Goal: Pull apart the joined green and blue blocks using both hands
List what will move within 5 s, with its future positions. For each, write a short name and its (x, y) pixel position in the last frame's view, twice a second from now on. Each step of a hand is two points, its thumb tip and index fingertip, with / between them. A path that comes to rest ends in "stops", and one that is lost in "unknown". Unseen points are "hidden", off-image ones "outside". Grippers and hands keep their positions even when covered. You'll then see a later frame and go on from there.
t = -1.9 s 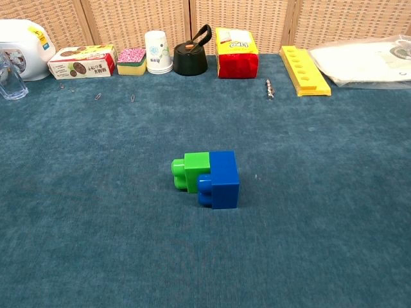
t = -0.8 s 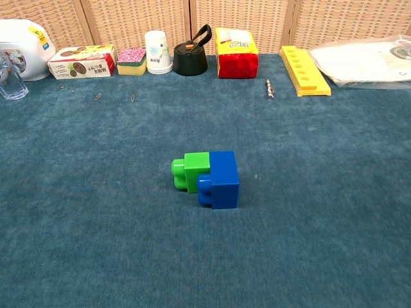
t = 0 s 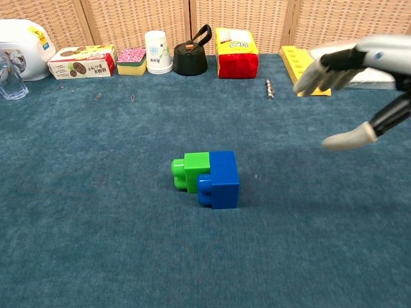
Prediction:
green toy block: (192, 173) (192, 173) (192, 173) (190, 170) (188, 170) (184, 168) (180, 158) (187, 121) (196, 92) (206, 87) (198, 88)
blue toy block: (220, 180) (220, 180) (220, 180) (218, 176) (216, 177) (210, 176) (206, 166) (216, 135) (230, 109) (240, 106) (234, 106)
left robot hand: outside outside outside outside outside outside outside outside (12, 74)/(48, 22) (76, 87)/(114, 37) (146, 84)/(172, 56)
right robot hand: (324, 144)/(295, 90) (270, 179)/(249, 123) (239, 192)/(223, 138) (229, 186)/(218, 135) (226, 189)/(224, 147) (217, 189)/(222, 151) (213, 175)/(222, 144) (229, 133)/(238, 114) (247, 103)/(254, 87) (257, 103)/(263, 80) (249, 108)/(256, 77)

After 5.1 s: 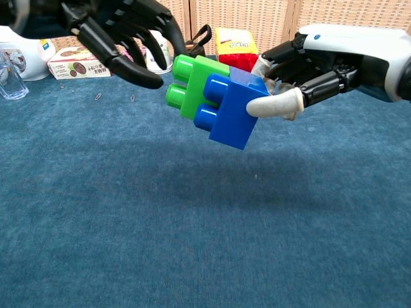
green toy block: (196, 89) (200, 85) (208, 78) (184, 64) (117, 55) (47, 82) (67, 102) (108, 125) (136, 155) (130, 158) (130, 158)
blue toy block: (232, 107) (236, 104) (239, 101) (248, 107) (268, 125) (280, 140) (286, 147) stops
left robot hand: (161, 83)/(184, 60) (193, 80)/(204, 59) (209, 74)/(215, 53) (181, 62)/(191, 37) (108, 55)/(125, 28) (39, 87)/(68, 60) (59, 109)/(79, 84) (97, 130)/(117, 100) (97, 141)/(138, 70) (33, 107)/(64, 17) outside
right robot hand: (248, 108)/(254, 77) (252, 104)/(258, 74) (255, 101)/(261, 73) (263, 103)/(268, 76) (281, 127)/(285, 96) (289, 148)/(294, 112) (298, 154)/(288, 109) (315, 117)/(304, 66) (340, 89)/(332, 41) (376, 76)/(379, 42) outside

